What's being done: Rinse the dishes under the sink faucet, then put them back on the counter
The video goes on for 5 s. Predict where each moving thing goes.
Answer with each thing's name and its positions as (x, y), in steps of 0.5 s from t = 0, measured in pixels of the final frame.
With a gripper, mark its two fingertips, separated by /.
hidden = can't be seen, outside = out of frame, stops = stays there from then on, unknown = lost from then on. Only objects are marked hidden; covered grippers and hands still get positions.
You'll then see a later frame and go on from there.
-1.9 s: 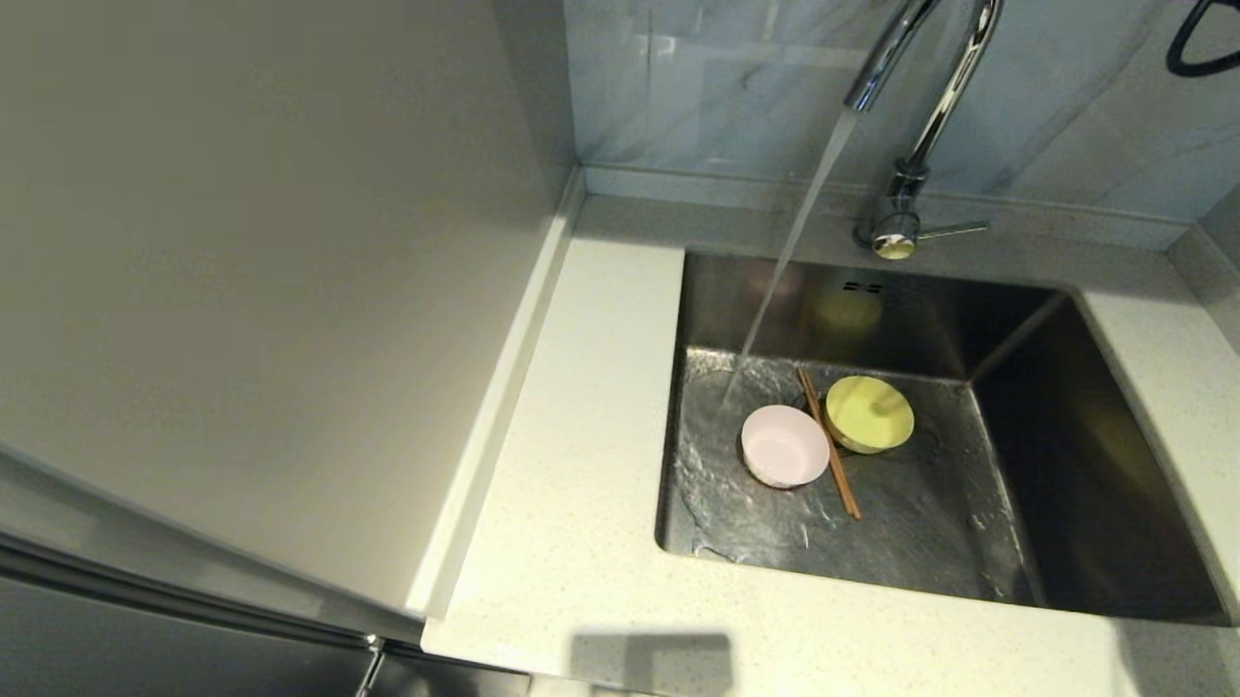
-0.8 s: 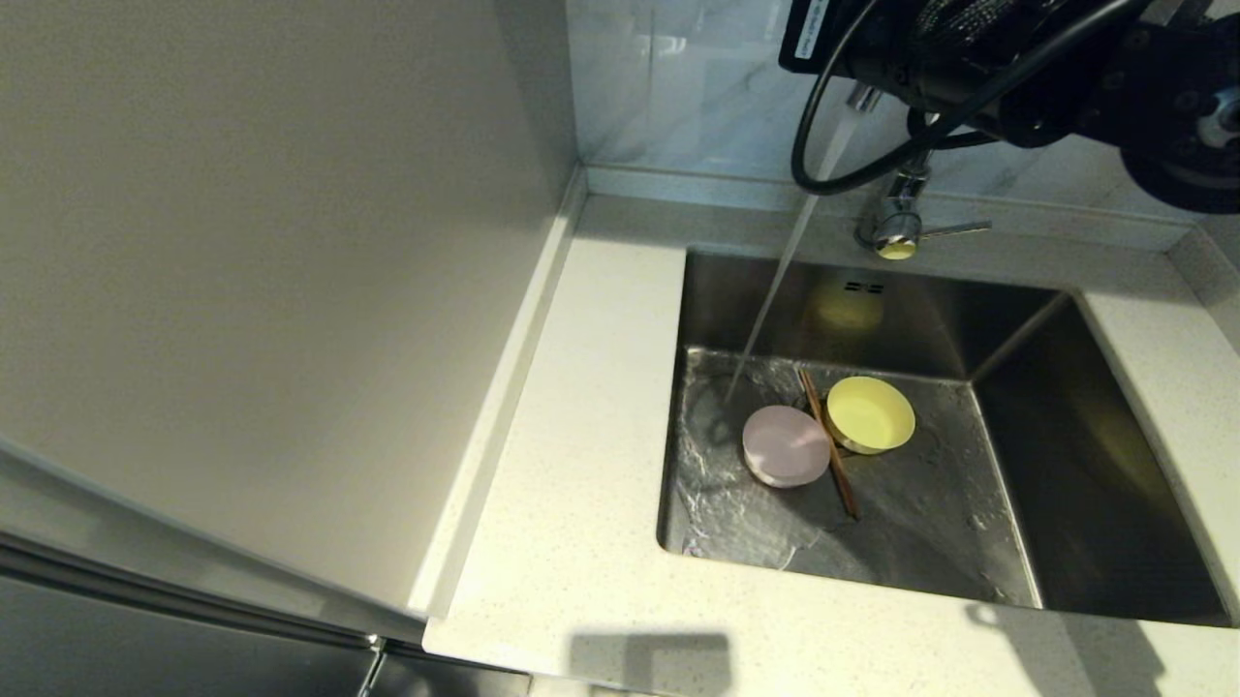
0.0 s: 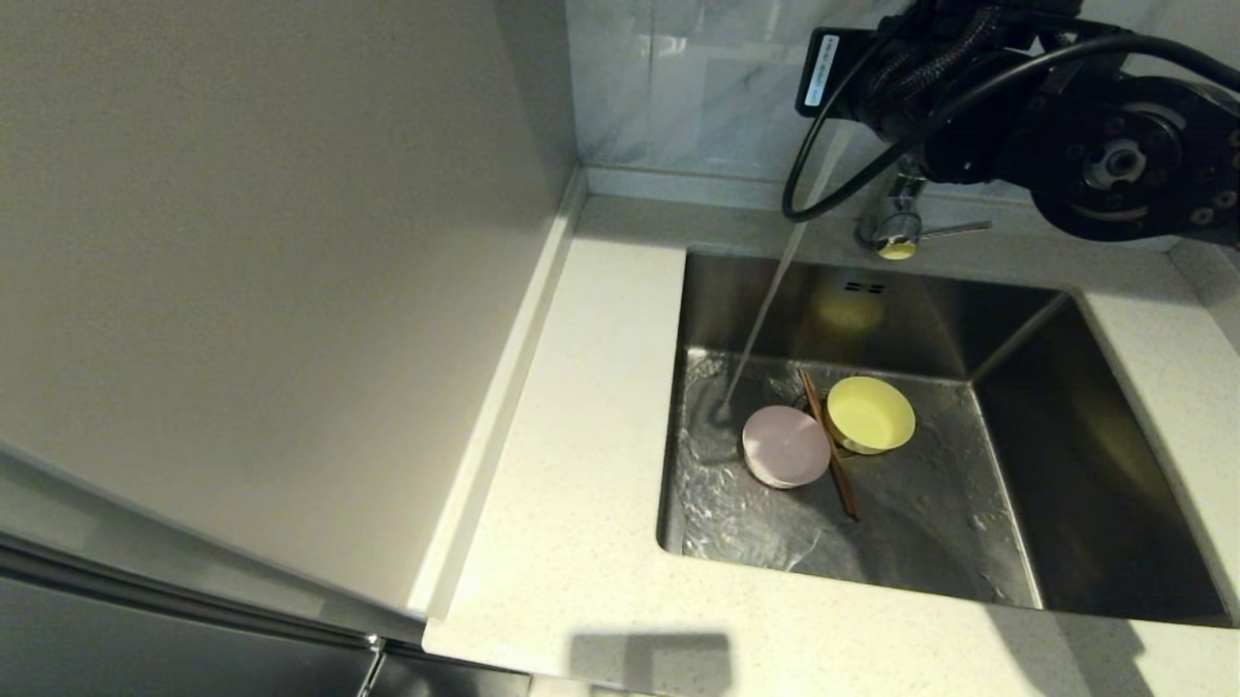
chrome faucet spout: (926, 46) (934, 49) (965, 57) (994, 66) stops
robot's right gripper: (850, 59)/(853, 59) (886, 57)/(889, 57) (951, 71)/(954, 71) (963, 59)/(966, 59) outside outside (1195, 95)/(1198, 95) (1143, 124)/(1146, 124) outside outside outside

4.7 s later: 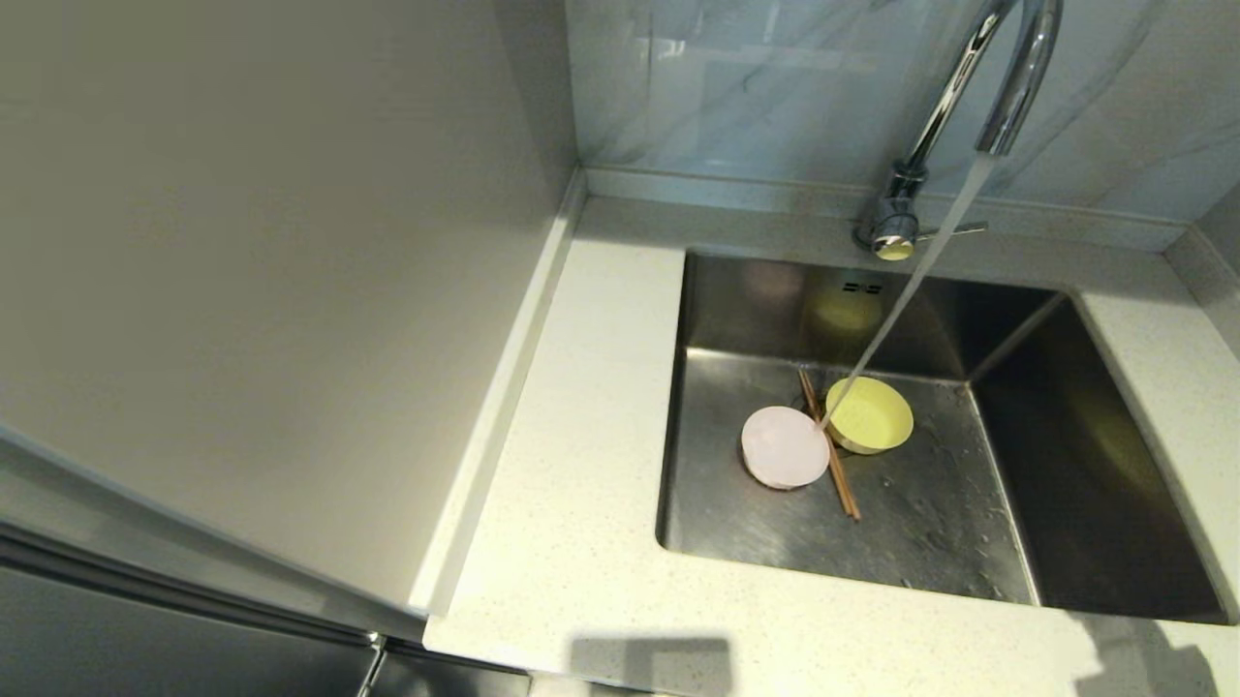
robot's right gripper: outside outside outside outside outside outside outside (1099, 169)/(1102, 169) (1033, 224)/(1035, 224) (982, 251)/(984, 252) (963, 255)/(965, 255)

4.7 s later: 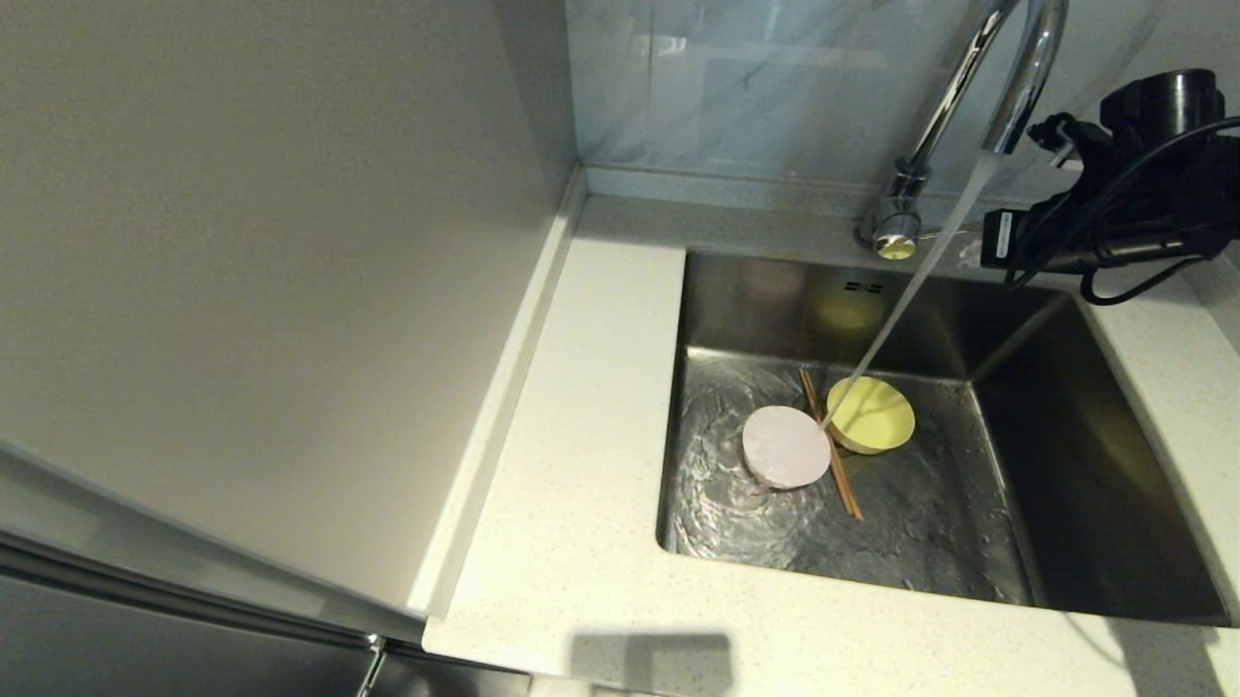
robot's right gripper: (971, 256)/(973, 256) (956, 244)/(958, 244) (950, 237)/(952, 238) (946, 224)/(948, 224) (951, 228)/(953, 228) (1044, 245)/(1046, 246) (1058, 334)/(1060, 334) (975, 390)/(978, 390) (951, 416)/(953, 416) (933, 415)/(935, 415) (910, 415)/(953, 422)

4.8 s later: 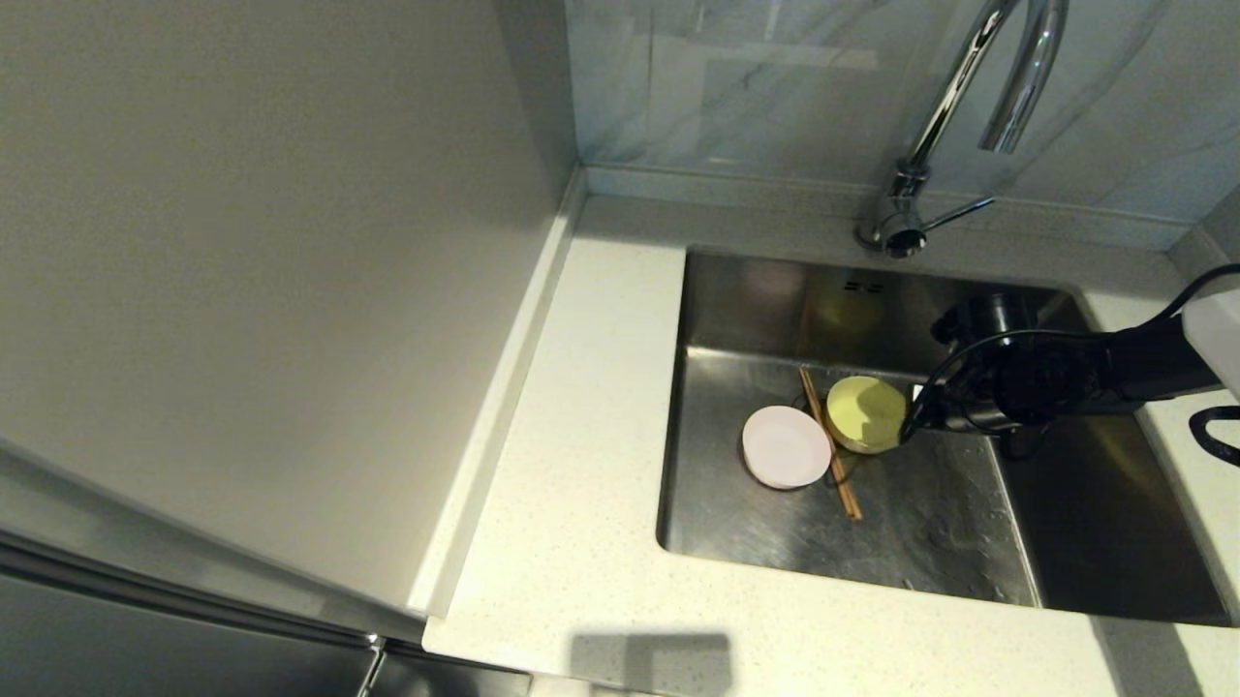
yellow bowl: (870, 414) (866, 414) (863, 414) (871, 404) (927, 351) (973, 281) (1056, 228) (1098, 174) (1150, 165) (1180, 226) (1207, 296)
robot's right gripper: (917, 415)/(944, 419) (899, 422)/(953, 436) (889, 432)/(930, 446) (899, 426)/(902, 427) (971, 357)/(974, 357) (1011, 260)/(1014, 260) (1104, 201)/(1108, 199) (1161, 141)/(1165, 139) (1222, 129)/(1227, 127) outside outside

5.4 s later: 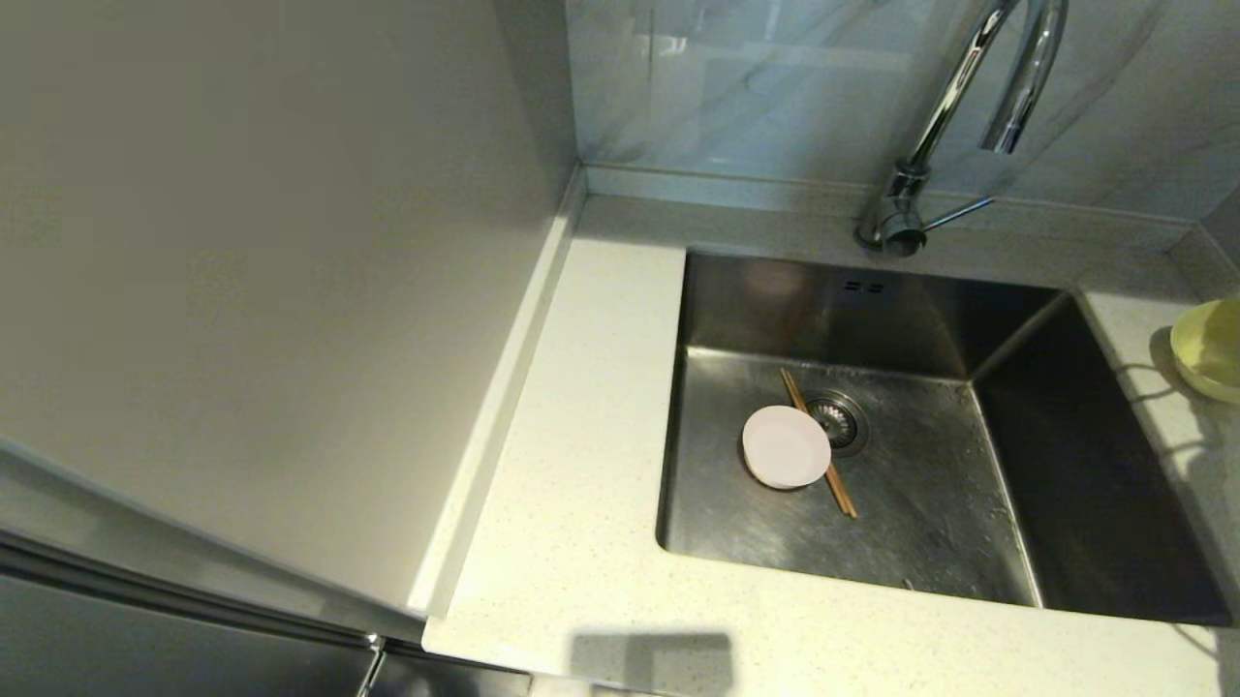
yellow bowl: (1228, 352) (1215, 356) (1212, 357) (1212, 360) (1209, 368) stops
robot's right gripper: outside outside outside outside outside outside outside (1080, 372)/(1082, 372) (964, 433)/(966, 434) (884, 438)/(886, 438) (847, 439)/(873, 440)

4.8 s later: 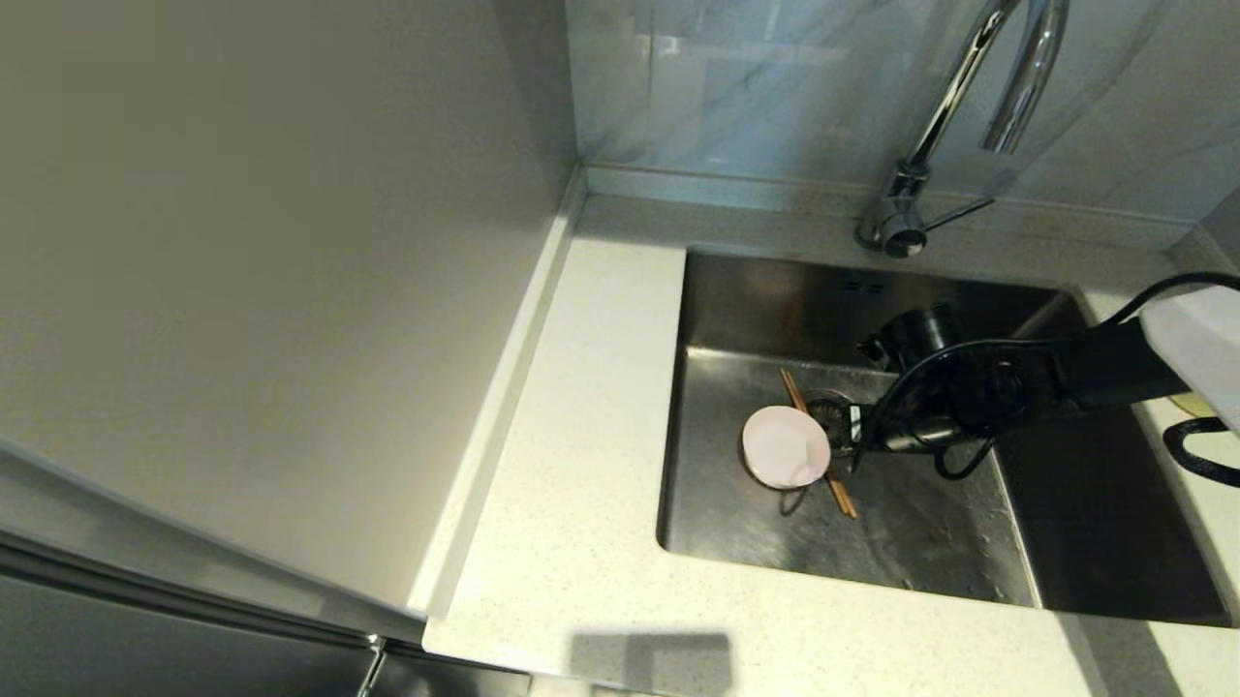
pink bowl: (787, 447) (787, 447) (787, 447) (787, 447) (811, 432) (847, 408) (892, 364) (960, 306) (1041, 280) (1125, 218) (1153, 180)
robot's right gripper: (854, 438)/(859, 438) (840, 437)/(887, 439) (819, 440)/(879, 447) (811, 445)/(853, 451) (830, 454)/(832, 454) (871, 415)/(873, 415) (936, 360)/(938, 360) (1001, 298)/(1003, 297) (1094, 268)/(1096, 267) (1201, 203)/(1204, 203) (1230, 170)/(1234, 170)

